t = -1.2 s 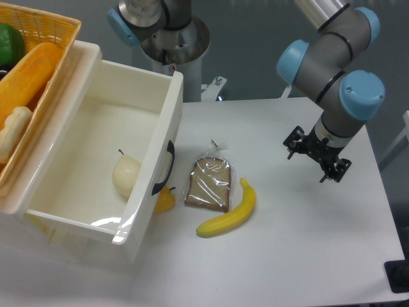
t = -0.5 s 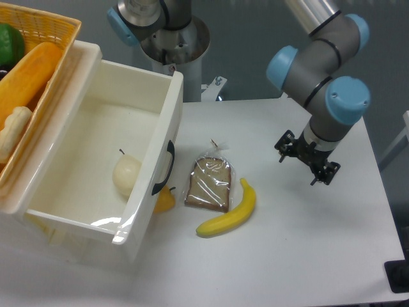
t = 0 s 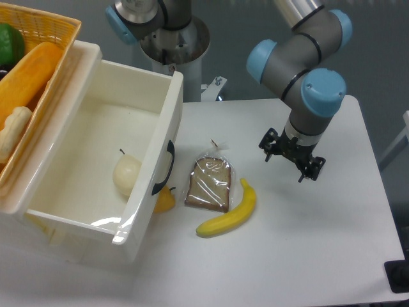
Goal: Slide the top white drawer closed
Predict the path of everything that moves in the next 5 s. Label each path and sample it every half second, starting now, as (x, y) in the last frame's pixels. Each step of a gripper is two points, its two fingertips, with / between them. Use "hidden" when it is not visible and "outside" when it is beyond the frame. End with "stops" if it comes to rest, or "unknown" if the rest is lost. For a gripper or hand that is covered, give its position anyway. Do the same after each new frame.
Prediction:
white drawer with black handle: (104, 157) (104, 157) (104, 157) (104, 157) (104, 157) (100, 156) (89, 153) (70, 149) (48, 145) (36, 143) (31, 141)
pale cream pear: (128, 175) (128, 175) (128, 175) (128, 175) (128, 175) (125, 174) (113, 172) (95, 168) (74, 163) hidden hidden
gripper: (298, 178)/(269, 159) (277, 174)/(256, 163) (224, 178)/(223, 178) (194, 169)/(193, 168) (180, 168)/(179, 167) (171, 167)/(171, 167) (158, 163)/(158, 162) (143, 162)/(143, 161) (119, 160)/(118, 159) (104, 157)/(104, 157) (99, 156)/(99, 156)

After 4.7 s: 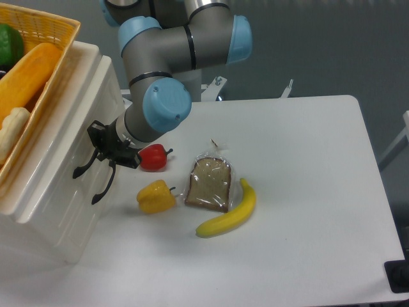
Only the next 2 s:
gripper: (100, 156)/(99, 156) (103, 158)/(101, 157) (195, 185)/(172, 173) (275, 193)/(237, 180) (324, 185)/(288, 171)

